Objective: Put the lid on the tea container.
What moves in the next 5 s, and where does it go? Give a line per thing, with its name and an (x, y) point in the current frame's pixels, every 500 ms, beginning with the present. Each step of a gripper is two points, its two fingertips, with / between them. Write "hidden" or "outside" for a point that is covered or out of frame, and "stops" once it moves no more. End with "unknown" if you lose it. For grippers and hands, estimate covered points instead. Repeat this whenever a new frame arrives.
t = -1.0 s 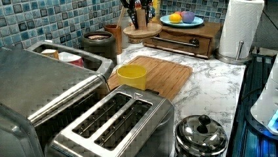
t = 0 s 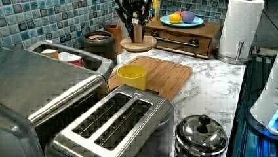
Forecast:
round wooden lid with handle: (138, 41) (134, 40) (131, 39) (122, 32) (110, 22) (102, 16) (104, 29) (104, 32) (102, 32) stops
black robot gripper: (133, 42)/(143, 39) (129, 41)/(139, 38) (126, 39)/(135, 37) (118, 33)/(127, 31) (106, 22)/(115, 22) (98, 16)/(107, 16) (99, 29)/(108, 27) (98, 26)/(107, 24) (96, 19)/(103, 17) (95, 12)/(99, 10) (94, 7)/(97, 6)

